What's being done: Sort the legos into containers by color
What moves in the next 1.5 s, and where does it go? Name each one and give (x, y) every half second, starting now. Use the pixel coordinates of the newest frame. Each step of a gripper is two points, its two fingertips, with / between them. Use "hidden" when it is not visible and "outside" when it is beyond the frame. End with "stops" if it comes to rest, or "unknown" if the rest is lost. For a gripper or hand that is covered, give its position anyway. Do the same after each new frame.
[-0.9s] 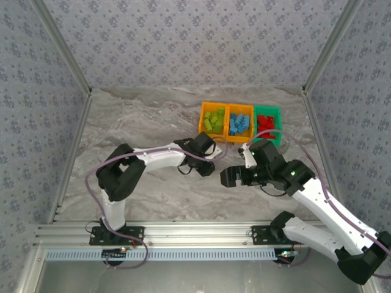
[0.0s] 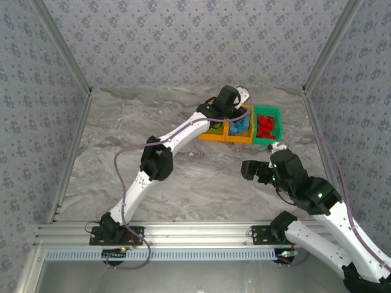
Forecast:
robot's left gripper: (236, 106)/(243, 111) (196, 126)/(208, 135) (126, 141)/(149, 146) (107, 150)/(128, 148)
robot's right gripper: (245, 164)/(268, 166) (259, 153)/(283, 156) (262, 145)/(283, 147) (264, 140)/(285, 142)

